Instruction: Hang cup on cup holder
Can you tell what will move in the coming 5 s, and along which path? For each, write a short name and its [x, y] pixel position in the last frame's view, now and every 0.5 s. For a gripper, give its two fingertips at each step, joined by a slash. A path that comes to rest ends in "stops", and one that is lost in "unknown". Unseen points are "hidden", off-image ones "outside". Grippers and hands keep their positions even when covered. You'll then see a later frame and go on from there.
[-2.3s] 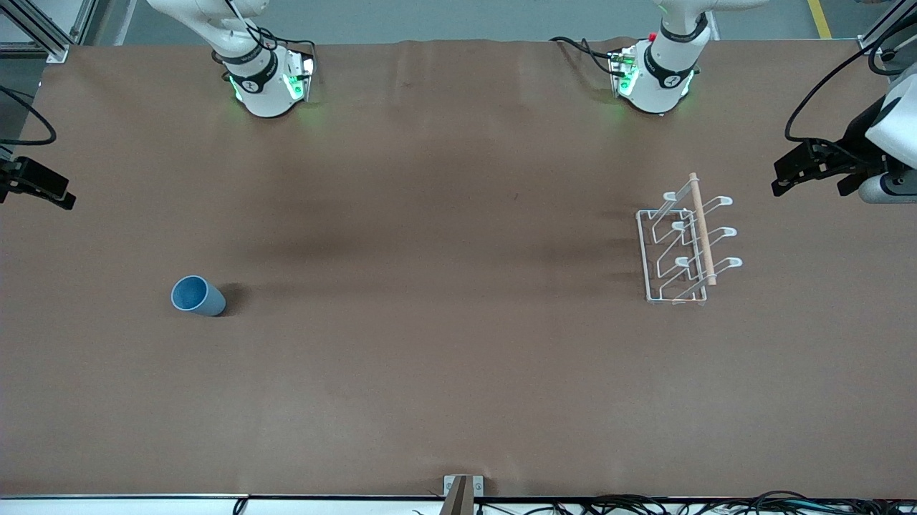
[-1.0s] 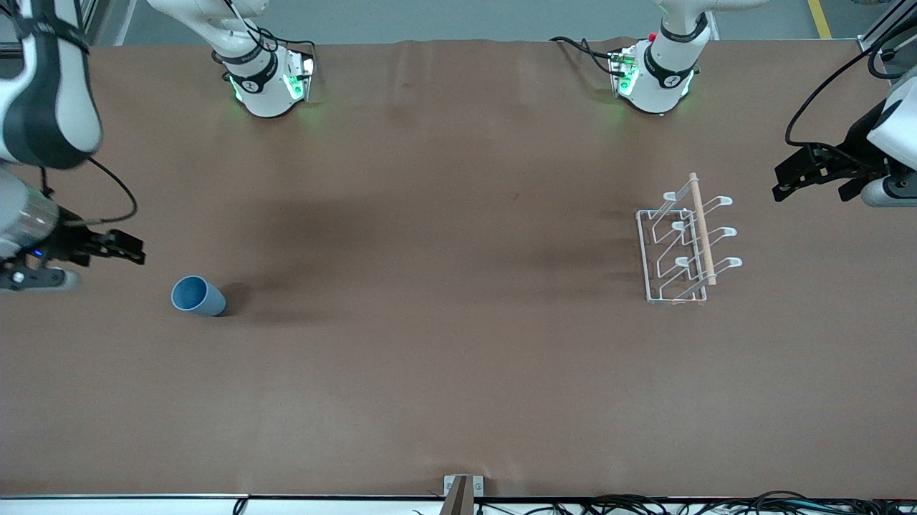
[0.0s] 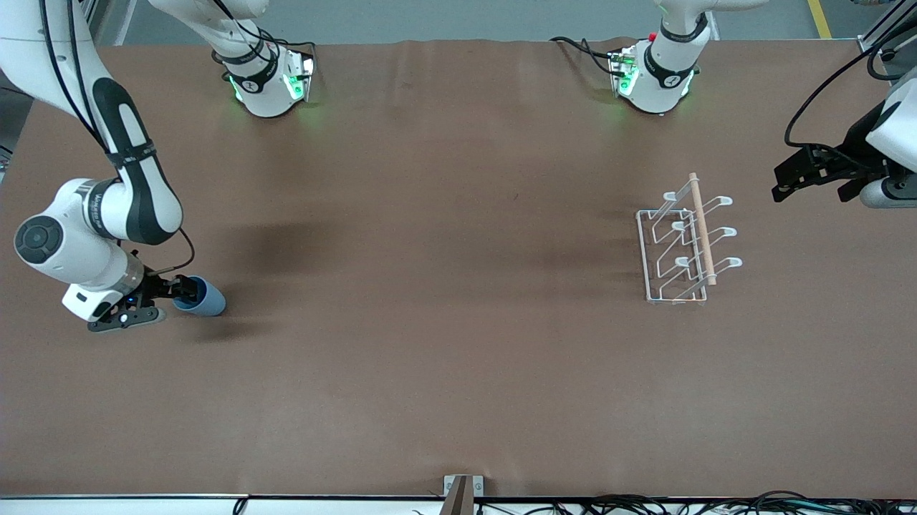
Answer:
blue cup: [198, 296] [195, 292] [205, 281] [280, 242] [399, 194] [475, 165] [496, 159] stops
robot's left gripper: [777, 197]/[838, 197] [775, 198]/[835, 197] [771, 199]/[831, 199] [769, 199]/[829, 199] [753, 191]/[814, 201] [696, 153]/[745, 187] [625, 101]/[656, 150] [568, 104]/[593, 155] [519, 124]/[539, 175] [490, 126]/[506, 177] [488, 135]/[498, 177]
robot's right gripper: [151, 304]/[190, 296] [176, 302]/[186, 300] [172, 293]/[175, 293] [266, 251]/[267, 251] [408, 197]/[409, 196] [477, 159]/[478, 158] [489, 161]/[490, 160] [494, 157]/[495, 156] stops

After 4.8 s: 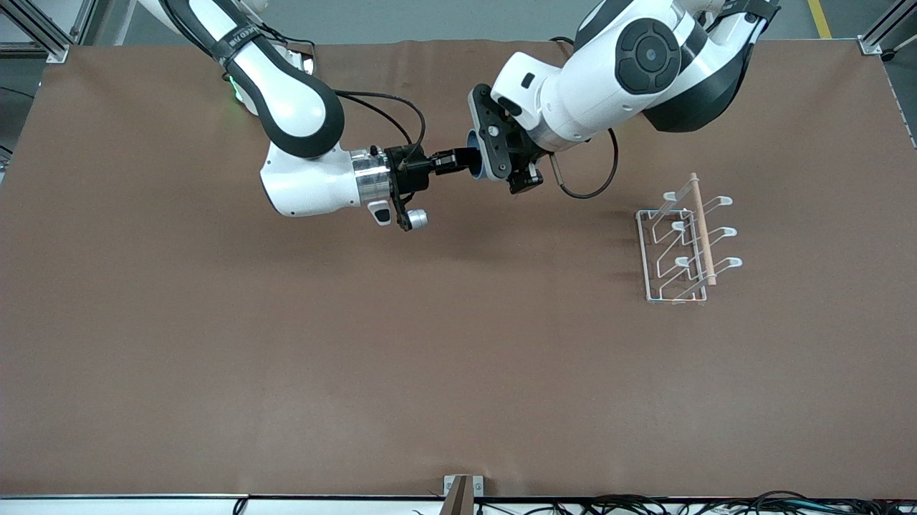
blue cup: [503, 156] [503, 156] hidden [642, 196] [702, 226] [701, 252] [691, 261] [677, 271] stops
robot's left gripper: [488, 132]/[499, 177] [495, 138]/[506, 179] [551, 155]/[569, 190] [645, 187]/[658, 221] [700, 216]/[704, 251] [711, 241]/[710, 275] [700, 245]/[703, 278] [701, 243]/[710, 284] [731, 233]/[767, 273] [754, 213]/[816, 227] [778, 171]/[840, 175]
robot's right gripper: [497, 154]/[498, 153] [494, 158]/[499, 156] [445, 203]/[461, 203] [342, 264]/[364, 267] [202, 292]/[240, 295] [75, 258]/[126, 262] [9, 184]/[67, 191] [19, 187]/[76, 193] stops

